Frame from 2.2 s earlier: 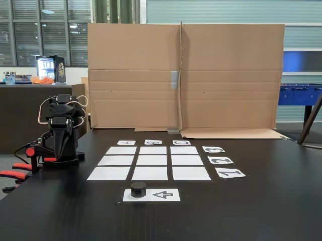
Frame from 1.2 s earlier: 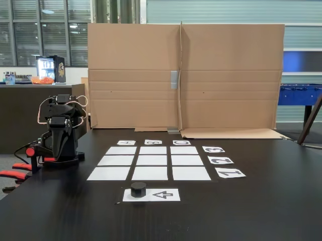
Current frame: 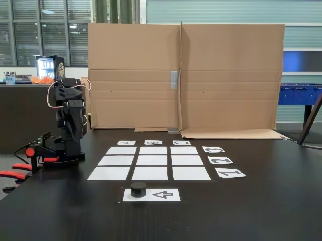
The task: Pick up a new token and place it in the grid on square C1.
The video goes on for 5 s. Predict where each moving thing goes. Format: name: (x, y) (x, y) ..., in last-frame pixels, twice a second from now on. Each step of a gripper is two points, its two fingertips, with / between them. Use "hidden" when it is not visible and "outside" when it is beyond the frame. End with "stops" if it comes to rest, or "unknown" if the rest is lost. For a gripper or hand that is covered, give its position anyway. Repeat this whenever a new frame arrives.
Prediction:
black robot gripper: (76, 142)/(78, 142) (88, 143)/(95, 129) (102, 149)/(113, 137) (113, 154)/(128, 142) (124, 164)/(145, 152) (126, 170)/(149, 161) (126, 176)/(150, 171) (126, 182)/(151, 181) (126, 186)/(151, 190) (126, 187)/(150, 192) (128, 188)/(149, 194)

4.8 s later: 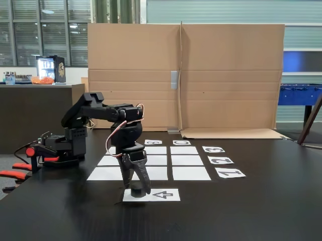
black cylindrical token: (138, 190) (137, 189) (132, 186) (131, 186) (127, 171) (137, 154) (146, 151) (155, 155) (165, 157) (171, 161) (179, 163)
black robot gripper: (127, 188)/(149, 194) (128, 188)/(147, 194) (129, 188)/(139, 192) (127, 187)/(137, 192) (124, 172)/(134, 177) (133, 156)/(144, 158) (141, 153)/(153, 155) (150, 158)/(163, 159) (159, 160)/(173, 160) (165, 164)/(179, 163) (173, 166)/(186, 165)

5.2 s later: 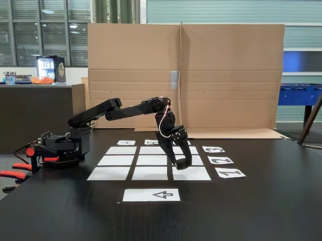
black cylindrical token: (182, 164) (192, 171) stops
black robot gripper: (176, 167)/(190, 165) (181, 168)/(199, 164) (178, 156)/(202, 146) (163, 133)/(185, 114) (125, 124)/(138, 99) (79, 133)/(79, 109) (53, 151)/(52, 147) (52, 160)/(50, 161) (54, 163)/(53, 164) (56, 159)/(55, 161) (57, 158)/(56, 159)

